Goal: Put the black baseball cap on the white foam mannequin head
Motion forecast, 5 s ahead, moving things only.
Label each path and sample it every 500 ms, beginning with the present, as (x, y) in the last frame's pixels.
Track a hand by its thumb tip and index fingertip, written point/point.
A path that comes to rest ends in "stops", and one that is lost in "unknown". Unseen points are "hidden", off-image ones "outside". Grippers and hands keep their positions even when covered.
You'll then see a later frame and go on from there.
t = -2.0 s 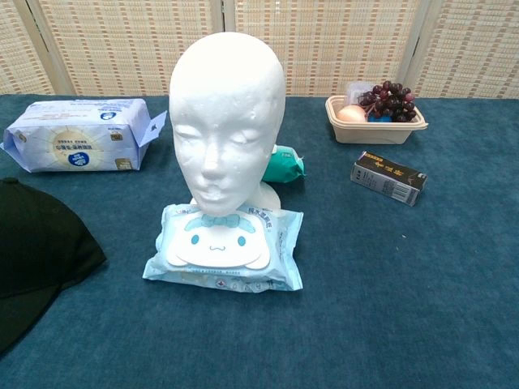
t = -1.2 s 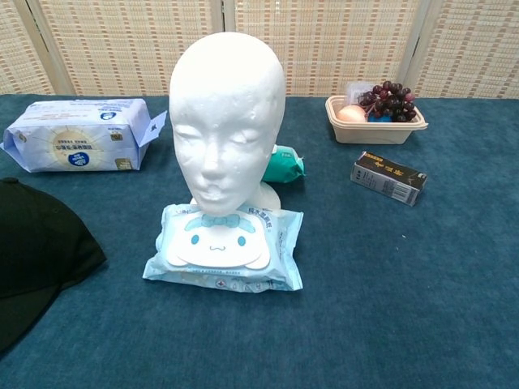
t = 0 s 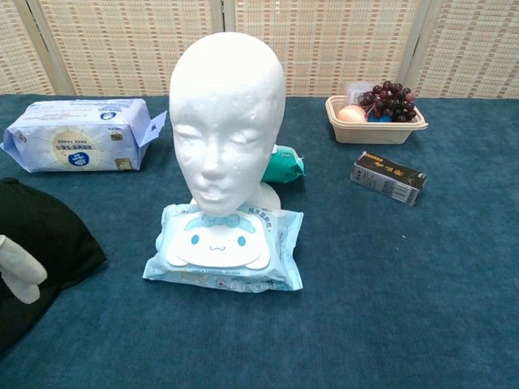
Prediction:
black baseball cap: (10, 259) (10, 259) (11, 251) (10, 238) (6, 233) (3, 241) stops
five-fingered robot hand: (0, 328)/(44, 277) (20, 308)/(72, 261) (20, 291)/(68, 246) (11, 265)/(57, 221) (0, 247)/(36, 199) (0, 255)/(7, 205) outside outside outside outside outside

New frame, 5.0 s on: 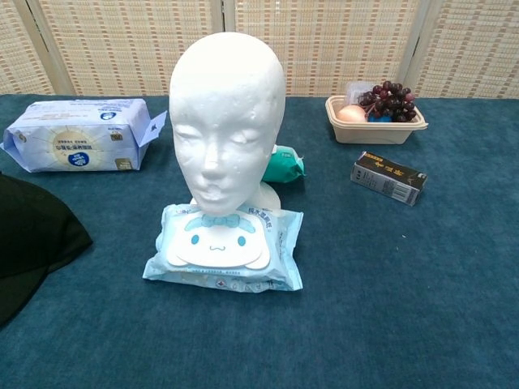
black baseball cap: (3, 241) (3, 241) (5, 239) (7, 233) (9, 227) (7, 225) (4, 225) (0, 213) (0, 197) (0, 139) (0, 122)

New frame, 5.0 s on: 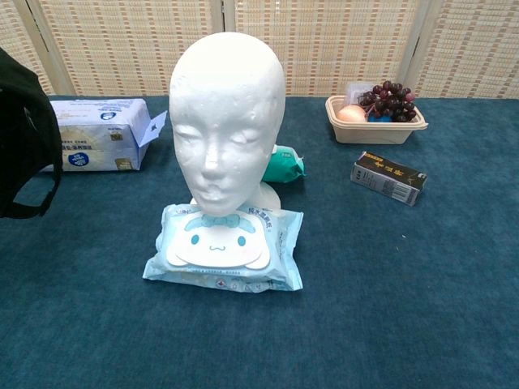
black baseball cap: (0, 122) (2, 65) (12, 49) (26, 40) (39, 26) (67, 11) (97, 2) (118, 0) (140, 0) (160, 0) (185, 0)

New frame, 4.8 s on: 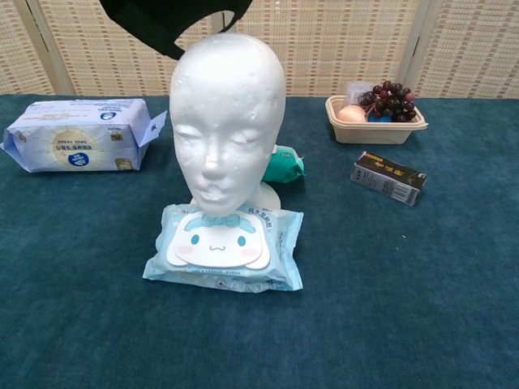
black baseball cap: (170, 0) (209, 0) (208, 0) (210, 0) (211, 0) (216, 0) (238, 0) (250, 5) (243, 27) (235, 56) (229, 80)
five-fingered robot hand: outside outside outside outside outside outside (296, 0)/(287, 0) (307, 0)/(297, 0) (299, 47)/(290, 37) (281, 102)/(275, 87) (265, 139)/(280, 104)

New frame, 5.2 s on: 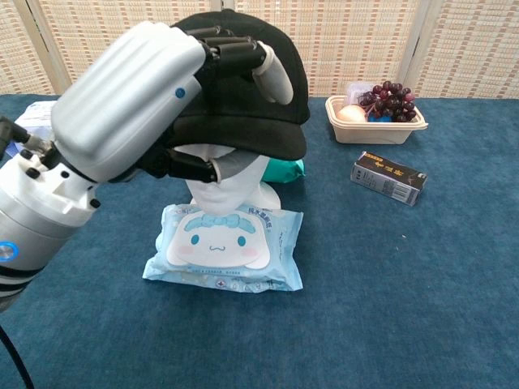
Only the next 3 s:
five-fingered robot hand: (259, 151)/(287, 101) (233, 176)/(280, 63) (201, 188)/(246, 50) (149, 189)/(184, 49) (70, 188)/(88, 58) outside outside

